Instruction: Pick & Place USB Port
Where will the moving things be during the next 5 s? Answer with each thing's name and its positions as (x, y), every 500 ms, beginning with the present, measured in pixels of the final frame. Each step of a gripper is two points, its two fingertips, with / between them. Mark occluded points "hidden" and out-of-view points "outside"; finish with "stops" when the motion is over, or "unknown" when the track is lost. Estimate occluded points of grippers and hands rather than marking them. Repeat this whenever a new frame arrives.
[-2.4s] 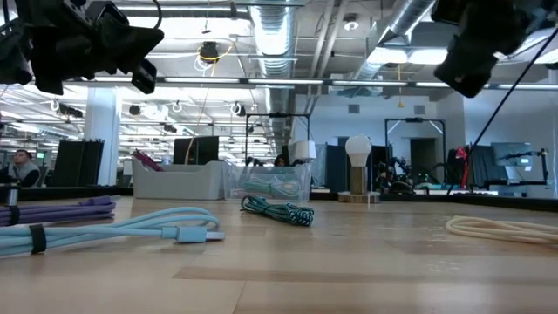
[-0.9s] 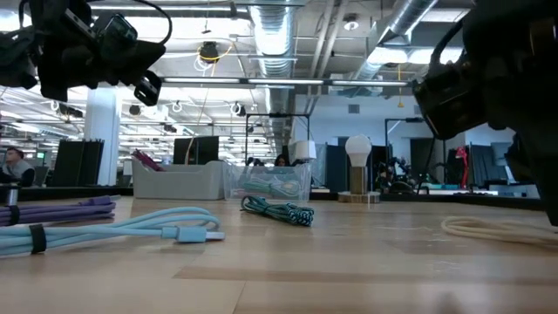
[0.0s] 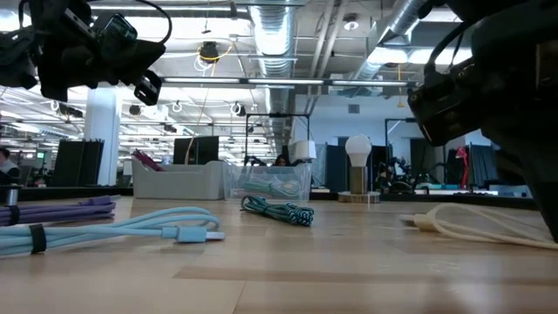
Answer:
beige USB cable bundle: (542, 230) (462, 178) (366, 134) (313, 104) (291, 119) (272, 148) (271, 173) (270, 177) (266, 183) stops
robot's right gripper: outside (443, 166)/(443, 166) (356, 124)/(356, 124) (309, 97)/(309, 97) (279, 107)/(279, 107) (261, 142)/(261, 142) (263, 159)/(263, 159) (262, 158)/(263, 158) (253, 134)/(257, 136) (245, 113)/(248, 115) (268, 26)/(268, 27)

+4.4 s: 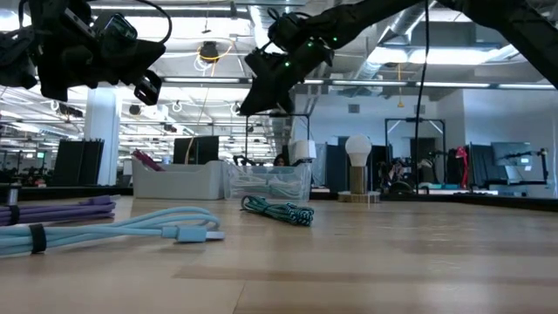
teal and black braided cable bundle: (277, 211) (277, 211) (277, 211) (277, 211) (273, 211) (269, 210) (262, 188) (250, 134) (244, 85) (257, 60) (256, 62)
robot's left gripper: (164, 49)/(163, 48) (164, 49)/(163, 48) (164, 49)/(163, 48) (165, 52)/(164, 51) (165, 52)/(164, 51) (165, 51)/(164, 50) (165, 51)/(164, 50) (165, 51)/(164, 50) (173, 56)/(172, 55) (184, 67)/(183, 67) (224, 67)/(221, 59)
robot's right gripper: (241, 111)/(243, 114) (262, 47)/(262, 49) outside (286, 110)/(286, 114) (288, 161)/(299, 171) (263, 199)/(283, 208) (271, 216)/(279, 218) (272, 199)/(272, 199) (253, 83)/(253, 83) (269, 58)/(269, 58) (254, 79)/(254, 79)

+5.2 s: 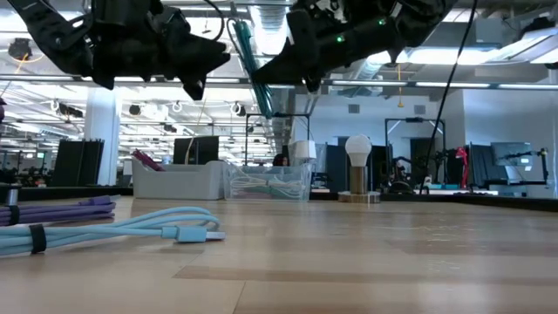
teal and black braided cable bundle: (252, 69) (248, 57) (236, 64) (229, 67) (229, 66) (221, 74) (201, 95) (184, 124) (185, 140) (180, 149) hidden
robot's left gripper: (229, 57)/(225, 49) (231, 53)/(227, 46) (231, 46)/(228, 39) (231, 38)/(226, 30) (229, 36)/(229, 35) (228, 43)/(228, 43) (206, 58)/(206, 57) (191, 105)/(191, 105) (197, 123)/(198, 123) (191, 144)/(191, 144) (194, 158)/(195, 157)
robot's right gripper: (254, 79)/(254, 79) (250, 66)/(250, 66) (242, 76)/(242, 76) (226, 73)/(226, 73) (226, 72)/(226, 72) (244, 56)/(246, 58) (314, 43)/(314, 46) (365, 89)/(365, 92) (379, 91)/(379, 94) (392, 110)/(393, 112) (392, 110)/(392, 111)

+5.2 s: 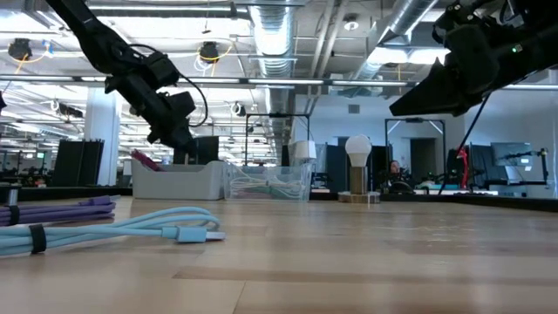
robot's left gripper: (193, 153)/(197, 152) (213, 101)/(213, 96) (212, 29)/(206, 20) outside outside (185, 75)/(185, 75) (151, 97)/(151, 97) (192, 84)/(192, 84) (160, 79)/(160, 76) (81, 138)/(87, 128) (65, 172)/(75, 162)
robot's right gripper: (392, 109)/(392, 111) (386, 113)/(388, 115) (382, 107)/(383, 108) (379, 98)/(380, 99) (418, 75)/(418, 75) (426, 72)/(426, 72) (426, 72)/(426, 72) (423, 75)/(423, 75) (424, 75)/(424, 75) (424, 75)/(424, 75) (425, 83)/(425, 84)

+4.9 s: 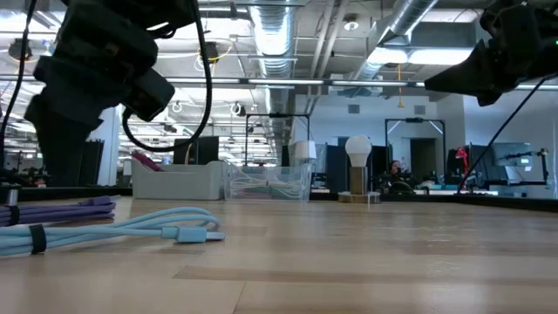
purple USB cable bundle: (35, 213) (33, 214) (31, 215) (40, 208) (119, 163) (209, 113) (242, 98) (251, 115) (260, 133) (263, 156) (265, 171)
robot's left gripper: (53, 168)/(62, 157) (63, 208)/(75, 197) (54, 227)/(63, 220) (68, 225)/(69, 224) (164, 144)/(164, 143) (241, 72)/(241, 72) (255, 68)/(256, 68) (269, 107)/(269, 107) (267, 109)/(267, 109) (266, 146)/(267, 146) (269, 136)/(274, 138)

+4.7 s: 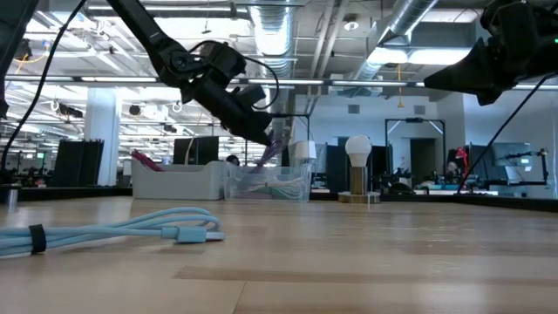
purple USB cable bundle: (264, 163) (266, 177) stops
light blue USB cable bundle: (78, 234) (78, 234) (78, 234) (78, 234) (78, 234) (78, 234) (78, 234) (78, 234) (78, 234) (78, 234) (94, 194)
robot's left gripper: (268, 142)/(270, 143) (268, 136)/(275, 138) (275, 135)/(283, 136) (263, 94)/(267, 87) (244, 47)/(244, 17) (158, 133)/(170, 91) (141, 210)/(152, 184) (147, 210)/(159, 182) (158, 205)/(166, 186) (169, 239)/(177, 224) (170, 224)/(170, 223)

